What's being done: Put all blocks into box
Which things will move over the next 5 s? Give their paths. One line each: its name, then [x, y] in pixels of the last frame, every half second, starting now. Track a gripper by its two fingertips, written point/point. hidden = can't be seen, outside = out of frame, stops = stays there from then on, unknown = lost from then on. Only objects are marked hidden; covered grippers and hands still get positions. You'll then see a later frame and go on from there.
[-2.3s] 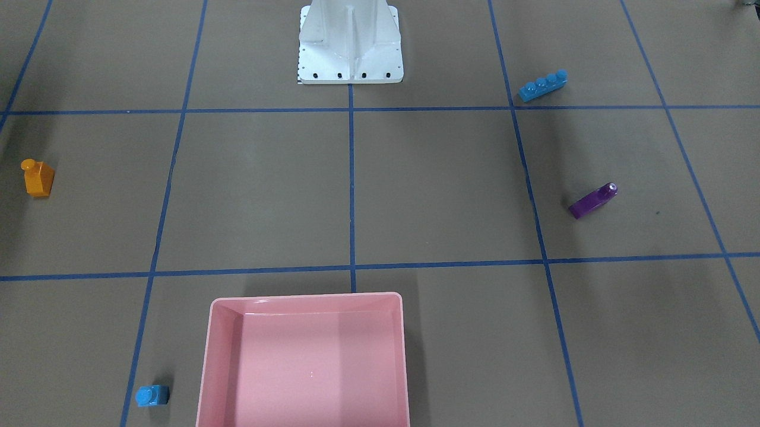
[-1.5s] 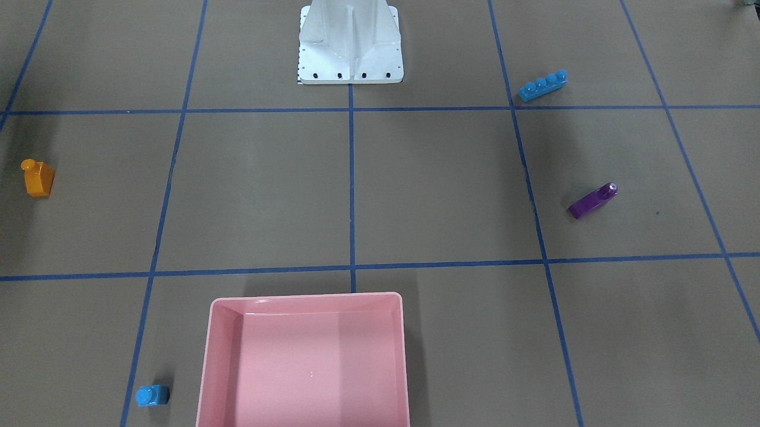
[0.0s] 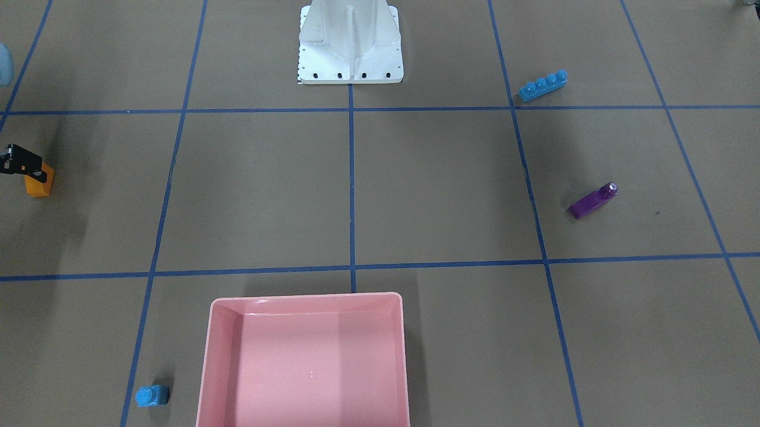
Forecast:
orange block: [38, 178] [40, 178] [43, 179] [40, 179] [33, 180] [27, 181] [46, 191] [65, 201] [83, 208] [97, 217] [120, 232]
robot's left gripper: outside outside outside outside/[755, 177] outside/[744, 177] [737, 198]/[691, 178] [676, 198]/[637, 174] [639, 196]/[605, 171] [626, 199]/[592, 174] [618, 205]/[586, 180] [610, 205]/[579, 180]
robot's right gripper: [45, 177]/[1, 185] [55, 175]/[12, 182] [60, 174]/[27, 180] [50, 172]/[35, 175] [22, 159]/[6, 163] [41, 178]/[25, 181] [65, 192]/[48, 196] [78, 196]/[60, 201] [98, 202]/[80, 208] [111, 211]/[92, 217] [135, 224]/[115, 230]

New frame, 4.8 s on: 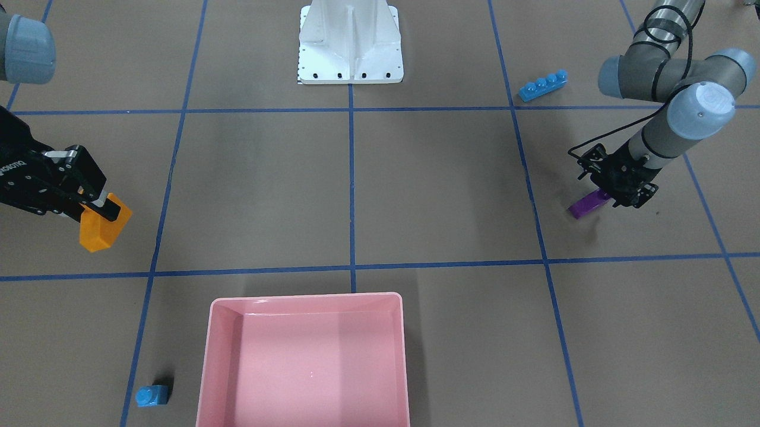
orange block: [103, 223] [142, 244] [181, 266] [220, 287] [250, 330] [266, 349] [291, 343] [294, 340] stops
purple block: [593, 200] [589, 195] [586, 189] [583, 184] [587, 182] [587, 183] [543, 208] [476, 258] [413, 305] [391, 327] [370, 349]
robot's left gripper: [612, 204]/[581, 179] [607, 209]/[577, 184] [594, 203]/[582, 193] [589, 187]/[576, 177] [594, 184]/[580, 174] [593, 185]/[578, 174] [559, 180]/[543, 171] [491, 216]/[471, 209] [420, 293]/[398, 288] [388, 333]/[366, 330] [375, 344]/[355, 342]
robot's right gripper: [121, 218]/[102, 224] [149, 230]/[129, 236] [172, 244]/[152, 250] [233, 278]/[212, 282] [275, 327]/[254, 330] [275, 340]/[254, 341] [256, 347]/[200, 348] [187, 347]/[129, 353] [159, 364]/[98, 370] [145, 391]/[85, 397] [161, 404]/[104, 412]

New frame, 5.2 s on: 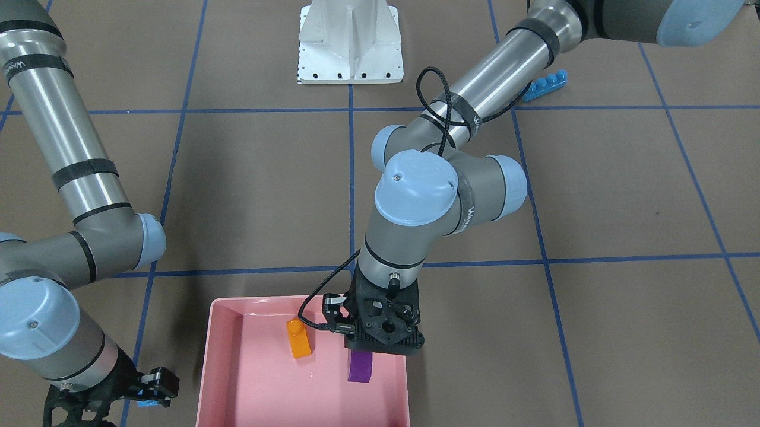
small blue block: [152, 395] [137, 404] [123, 412] [108, 421] hidden hidden hidden [311, 399] [329, 407] [346, 415] [356, 420]
robot's left gripper: [370, 345]/[350, 343] [370, 351]/[349, 351] [374, 345]/[329, 344] [368, 338]/[311, 335] [373, 295]/[312, 294] [454, 254]/[397, 250] [510, 204]/[459, 198] [518, 152]/[473, 144] [524, 120]/[483, 110] [520, 102]/[482, 90] [523, 91]/[487, 79]
robot's right gripper: [167, 402]/[111, 410] [173, 392]/[120, 400] [159, 396]/[136, 399] [133, 420]/[111, 423] outside [206, 416]/[180, 420] [300, 394]/[277, 400] [319, 385]/[289, 392] [325, 373]/[265, 385] [261, 320]/[199, 326] [164, 248]/[108, 250]

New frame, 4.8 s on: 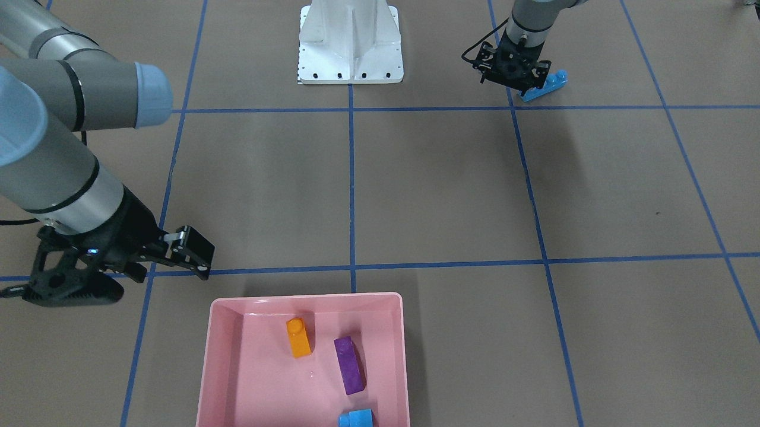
long blue studded block: [543, 85] [543, 85] [543, 85] [543, 85] [543, 85] [543, 85] [542, 85] [541, 85] [537, 82] [528, 72] [520, 68]
robot's left gripper: [520, 95]/[484, 83] [529, 84]/[494, 72] [543, 80]/[508, 69] [558, 82]/[524, 71] [559, 85]/[526, 74] [555, 89]/[523, 78] [552, 91]/[521, 80] [548, 92]/[523, 82] [541, 90]/[528, 85] [535, 80]/[522, 75] [519, 73]/[506, 67]
robot's right gripper: [207, 276]/[149, 279] [109, 218]/[55, 220] [55, 195]/outside [43, 187]/outside [40, 186]/outside [33, 178]/outside [29, 171]/outside [27, 170]/outside [24, 170]/outside [18, 170]/outside outside

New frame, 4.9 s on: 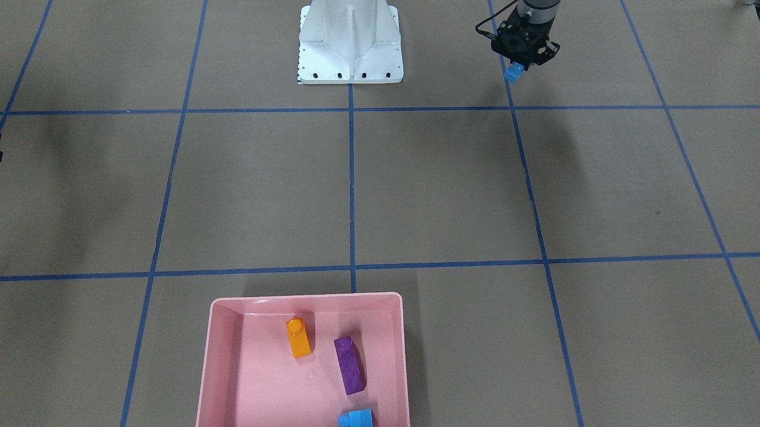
long blue studded block: [520, 64] [521, 90] [514, 121] [506, 152] [483, 177] [468, 188] [459, 193] [446, 204] [404, 251] [367, 296] [341, 338]
robot's left gripper: [521, 71]/[508, 65] [526, 95]/[511, 89] [522, 128]/[506, 123] [514, 159]/[496, 154] [494, 182]/[474, 177] [478, 192]/[458, 187] [473, 195]/[452, 190] [447, 221]/[425, 217] [420, 243]/[397, 239] [371, 308]/[349, 308] [354, 341]/[333, 343]

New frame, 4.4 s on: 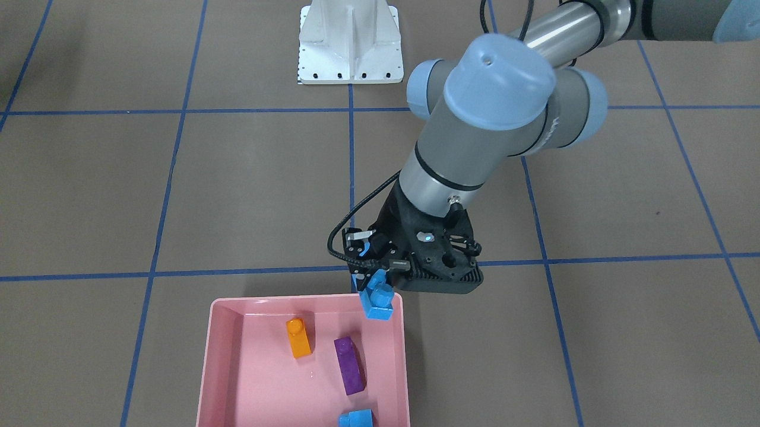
long blue studded block: [373, 286] [347, 328] [321, 371] [308, 393] stops
green block: hidden hidden hidden hidden hidden hidden [215, 337] [223, 334] [234, 331] [242, 329] [242, 329]
robot's left gripper: [382, 290]/[360, 289] [358, 340]/[337, 341] [355, 337]/[322, 341] [391, 335]/[337, 349] [506, 348]/[452, 370] [644, 345]/[585, 361] [699, 323]/[641, 338] [715, 314]/[658, 328] [725, 297]/[666, 307] [754, 243]/[690, 247] outside/[733, 176]
robot's right gripper: outside outside outside outside outside [29, 292]/[0, 297] [212, 318]/[189, 322] [243, 346]/[220, 349] [255, 336]/[195, 342] [162, 270]/[97, 275] [59, 192]/outside

